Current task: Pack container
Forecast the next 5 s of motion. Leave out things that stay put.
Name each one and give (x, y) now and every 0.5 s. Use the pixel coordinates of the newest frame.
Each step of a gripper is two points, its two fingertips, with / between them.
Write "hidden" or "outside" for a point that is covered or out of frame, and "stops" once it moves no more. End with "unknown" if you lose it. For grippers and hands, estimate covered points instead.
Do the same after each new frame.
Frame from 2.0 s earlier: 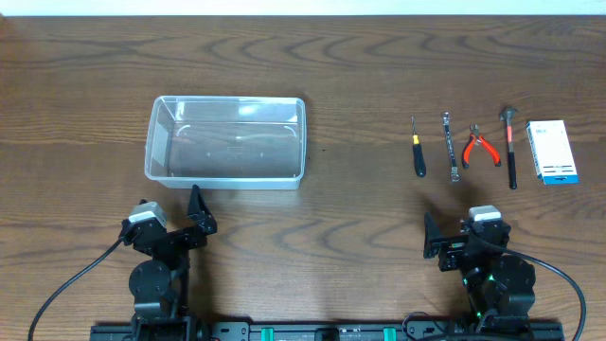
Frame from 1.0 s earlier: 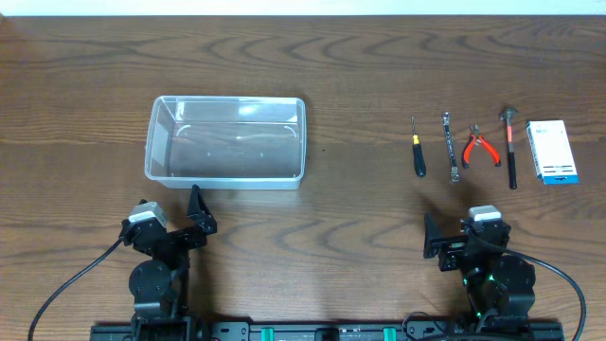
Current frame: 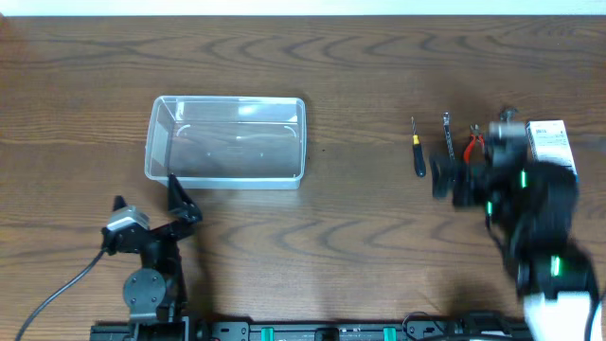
clear plastic container: (225, 142) (225, 142) (225, 142) (225, 142) (225, 142) (225, 142) (226, 142) (233, 146) (255, 147) (287, 139) (307, 138)
robot's left gripper: (129, 189)/(177, 174) (56, 154)/(119, 129) (17, 188)/(70, 159) (21, 195)/(71, 166) stops
robot's right gripper: (432, 153)/(482, 150) (400, 67)/(442, 65) (341, 104)/(384, 99) (310, 116)/(351, 102) (291, 136)/(326, 123) (283, 156)/(317, 151) (294, 153)/(312, 151) (303, 150)/(310, 149) (324, 151)/(325, 151) (365, 151)/(367, 152) (380, 150)/(382, 150)

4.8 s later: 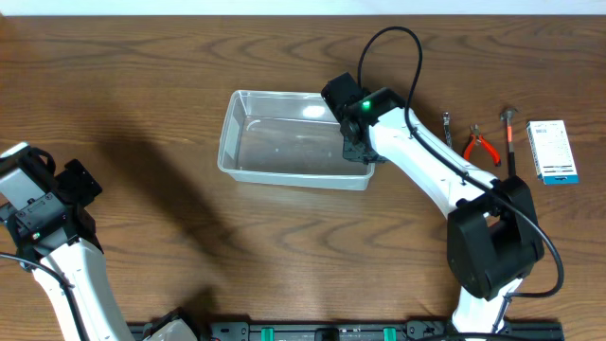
clear plastic container: (298, 139) (320, 135) stops
robot's right gripper: (376, 153)/(377, 153) (393, 146)/(402, 146) (392, 141)/(410, 140) (497, 85)/(548, 105) (538, 106)/(590, 116) (538, 137)/(586, 139) (526, 148)/(570, 148) stops

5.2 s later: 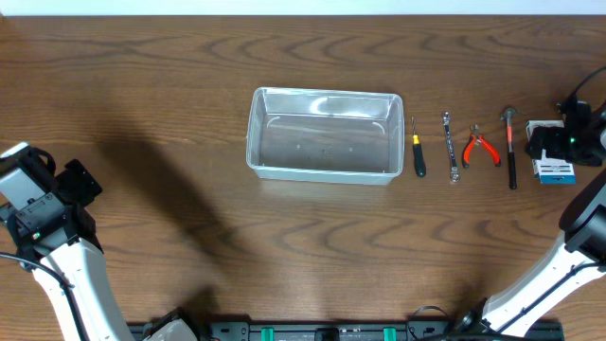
white and blue box: (551, 152) (552, 152) (552, 152) (552, 155) (524, 148) (440, 113) (366, 89) (362, 130) (369, 141) (370, 137) (377, 131)
robot's right gripper: (528, 150)/(568, 156) (531, 154)/(569, 162) (533, 156)/(566, 162) (534, 154)/(566, 163) (524, 149)/(551, 164) (459, 78)/(492, 78) (344, 94)/(376, 77) (344, 139)/(376, 135) (350, 144)/(382, 146) (351, 141)/(383, 144) (356, 131)/(389, 136)

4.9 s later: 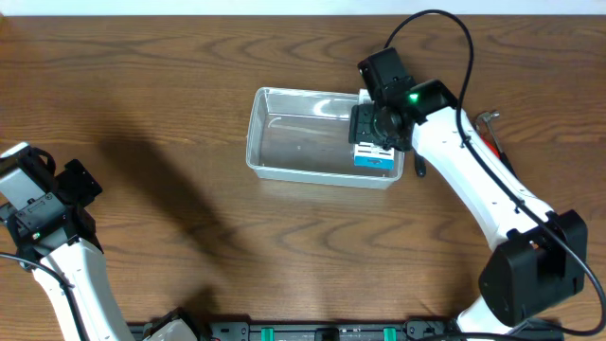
white and blue box: (376, 129) (380, 138) (381, 145) (381, 155) (375, 157) (371, 158) (370, 158) (364, 156) stops
robot's right gripper: (355, 131)/(389, 135) (361, 136)/(393, 142) (362, 144)/(394, 150) (364, 152)/(395, 159) (359, 149)/(399, 157) (392, 118)/(428, 130) (441, 125)/(441, 125) (409, 113)/(409, 113) (406, 116)/(407, 116) (484, 114)/(510, 118) (488, 108)/(527, 103)

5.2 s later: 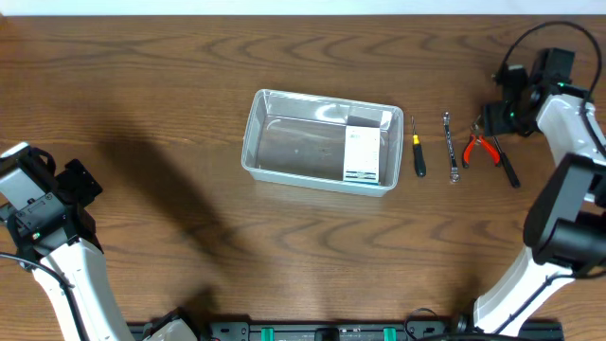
small claw hammer: (499, 148) (499, 148) (500, 148) (501, 149) (500, 150) (501, 148) (468, 111) (373, 101) (316, 117) (308, 121) (304, 127)
robot's right gripper: (482, 122)/(514, 118) (489, 132)/(515, 130) (492, 136)/(507, 135) (496, 140)/(499, 140) (497, 140)/(498, 140) (499, 135)/(501, 135) (479, 85)/(480, 85) (350, 92)/(351, 90) (306, 109)/(307, 108) (296, 117)/(296, 115) (304, 119)/(311, 101)

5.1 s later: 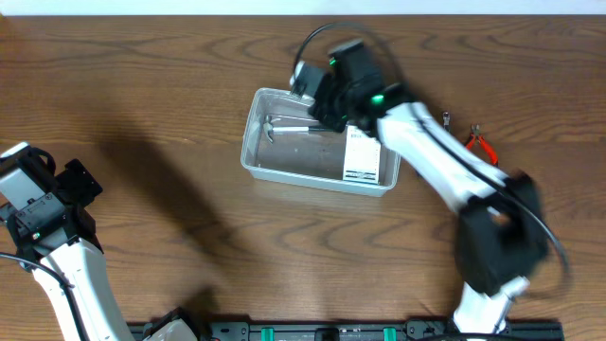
red-handled pliers: (478, 147) (478, 147) (478, 147) (478, 147) (478, 147) (478, 146) (479, 147) (434, 122) (358, 80) (304, 116) (295, 141)
robot's right gripper: (311, 107)/(320, 88) (447, 86)/(477, 80) (480, 140)/(499, 143) (494, 141)/(507, 142) (486, 146)/(498, 146) (484, 150)/(492, 150) (485, 153)/(487, 153) (494, 124)/(496, 124) (363, 81)/(365, 79) (311, 105)/(311, 102) (296, 135)/(296, 133)

